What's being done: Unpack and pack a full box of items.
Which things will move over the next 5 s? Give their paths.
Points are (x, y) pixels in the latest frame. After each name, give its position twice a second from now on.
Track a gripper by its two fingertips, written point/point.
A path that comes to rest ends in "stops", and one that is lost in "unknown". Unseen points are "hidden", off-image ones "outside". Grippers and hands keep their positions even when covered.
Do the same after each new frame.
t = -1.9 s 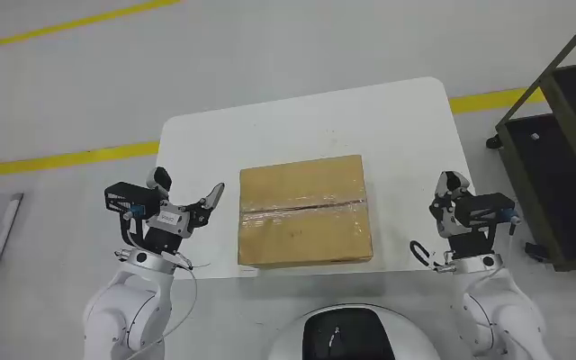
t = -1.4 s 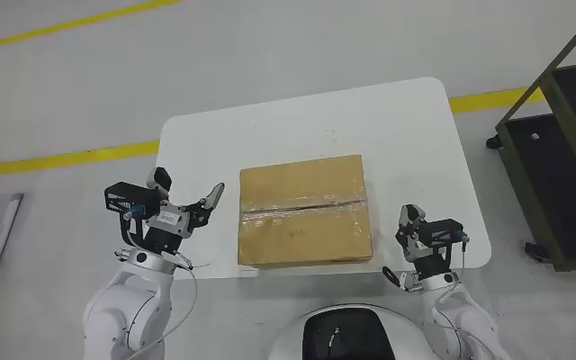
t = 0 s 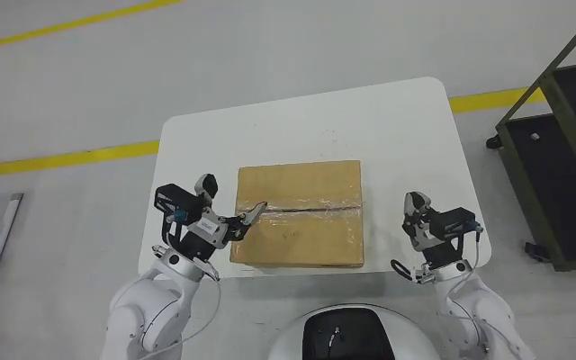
clear packing tape strip: (299, 211) (299, 211) (299, 211) (299, 211) (299, 211) (299, 211) (299, 211) (296, 210) (280, 197) (246, 188) (205, 184)
robot's left gripper: (208, 176)/(268, 206) (273, 185)/(324, 232) (301, 187)/(349, 241) (332, 183)/(369, 242) (338, 192)/(352, 226) (339, 197)/(350, 232) (337, 196)/(345, 223) (341, 200)/(342, 203) (329, 181)/(329, 182) (263, 148)/(263, 148) (171, 138)/(172, 138)
robot's right gripper: (406, 193)/(407, 193) (442, 195)/(442, 195) (451, 197)/(451, 197) (457, 198)/(457, 198) (458, 198)/(459, 198) (464, 199)/(465, 199) (466, 199)/(467, 199) (465, 197)/(465, 197) (459, 181)/(459, 181) (419, 172)/(419, 172) (369, 172)/(370, 172)

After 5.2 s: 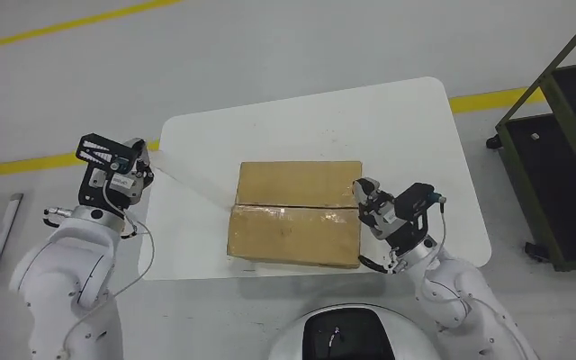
clear packing tape strip: (189, 183) (189, 197) (197, 193) (211, 210) (214, 214) (214, 214) (214, 214) (214, 214) hidden hidden (219, 214)
robot's left gripper: (145, 142)/(145, 142) (111, 161)/(146, 169) (75, 142)/(137, 140) (70, 146)/(147, 148) (234, 175)/(288, 217) (293, 174)/(328, 231) (293, 162)/(321, 219) (296, 158)/(323, 216) (288, 160)/(296, 214) (294, 169)/(295, 192) (302, 178)/(302, 178)
robot's right gripper: (353, 182)/(353, 181) (346, 188)/(346, 187) (352, 185)/(353, 185) (362, 180)/(362, 180) (410, 181)/(410, 180) (428, 188)/(428, 187) (430, 189)/(430, 189) (428, 192)/(429, 191) (430, 191)/(430, 190) (432, 190)/(433, 190) (438, 190)/(438, 189)

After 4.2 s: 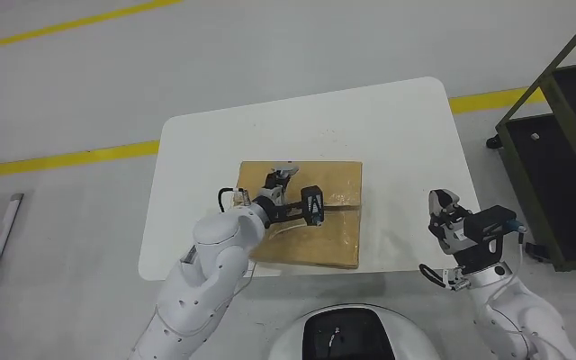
cardboard box: (296, 213) (301, 213) (304, 211) (304, 202) (304, 198) (304, 198) (304, 198) (304, 198) (304, 198) (304, 198) (305, 192)
robot's left gripper: (288, 159)/(294, 208) (298, 177)/(298, 178) (303, 160)/(307, 178) (311, 92)/(315, 146) (318, 94)/(317, 146) (293, 81)/(309, 139) (253, 110)/(285, 171) (232, 121)/(270, 181) stops
robot's right gripper: (431, 191)/(431, 190) (433, 190)/(434, 190) (441, 190)/(441, 190) (451, 194)/(451, 194) (456, 200)/(456, 200) (451, 198)/(452, 198) (421, 202)/(421, 202) (386, 245)/(386, 245) (366, 271)/(367, 270) (355, 282)/(355, 281) (358, 257)/(358, 257)

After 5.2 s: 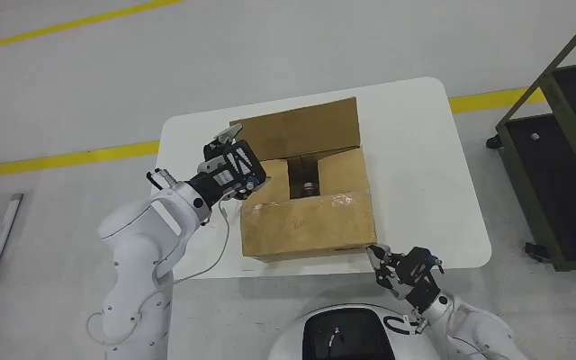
robot's left gripper: (232, 121)/(270, 181) (207, 122)/(255, 173) (160, 130)/(221, 169) (160, 130)/(221, 169) (160, 130)/(221, 169) (160, 130)/(221, 169) (160, 130)/(221, 169) (160, 130)/(221, 169) (160, 130)/(221, 169) (160, 130)/(221, 169) (201, 137)/(251, 184)
robot's right gripper: (366, 248)/(366, 247) (437, 225)/(438, 224) (467, 198)/(468, 198) (400, 199)/(401, 199) (372, 205)/(372, 205) (371, 199)/(376, 185) (359, 196)/(364, 183) (355, 199)/(360, 185) (351, 211)/(353, 198) (351, 225)/(351, 224) (356, 223)/(356, 223)

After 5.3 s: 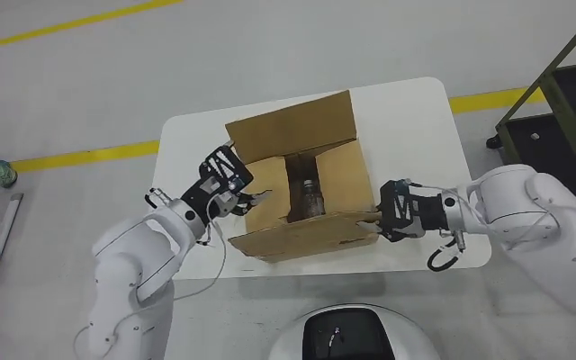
cardboard box: (304, 184) (304, 186) (305, 186) (305, 186) (306, 191) (307, 199) (308, 202) (307, 201) (300, 202) (295, 202) (295, 202)
clear bottle with blue label: (314, 211) (314, 212) (315, 213) (315, 213) (315, 213) (315, 213) (315, 213) (315, 214) (306, 215) (295, 216) (295, 216)
robot's left gripper: (226, 141)/(272, 195) (253, 163)/(285, 227) (263, 172)/(289, 239) (264, 174)/(287, 242) (261, 171)/(286, 239) (253, 165)/(282, 232) (253, 165)/(282, 232) (253, 165)/(282, 232) (253, 165)/(282, 232) (293, 161)/(317, 230) (267, 168)/(290, 224)
robot's right gripper: (356, 222)/(356, 222) (356, 224)/(356, 223) (361, 238)/(362, 195) (386, 192)/(391, 166) (345, 228)/(345, 228) (339, 273)/(339, 272) (342, 243)/(341, 242) (395, 195)/(395, 194) (361, 213)/(361, 213) (385, 194)/(385, 194) (390, 184)/(390, 184)

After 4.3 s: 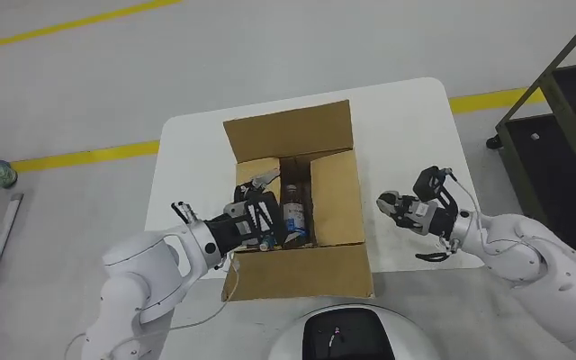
robot's left gripper: (272, 165)/(299, 235) (275, 169)/(298, 227) (267, 168)/(291, 224) (259, 174)/(285, 224) (258, 184)/(275, 218) (262, 196)/(262, 197) (235, 169)/(265, 200) (171, 152)/(216, 193) (163, 174)/(203, 213) (164, 147)/(213, 187) (264, 161)/(309, 207)
robot's right gripper: (375, 201)/(376, 201) (392, 188)/(392, 187) (369, 185)/(369, 185) (343, 194)/(343, 193) (338, 204)/(338, 204) (339, 204)/(339, 203) (340, 202)/(340, 201) (339, 200)/(339, 199) (338, 200)/(338, 200) (357, 165)/(357, 165) (407, 166)/(407, 166)

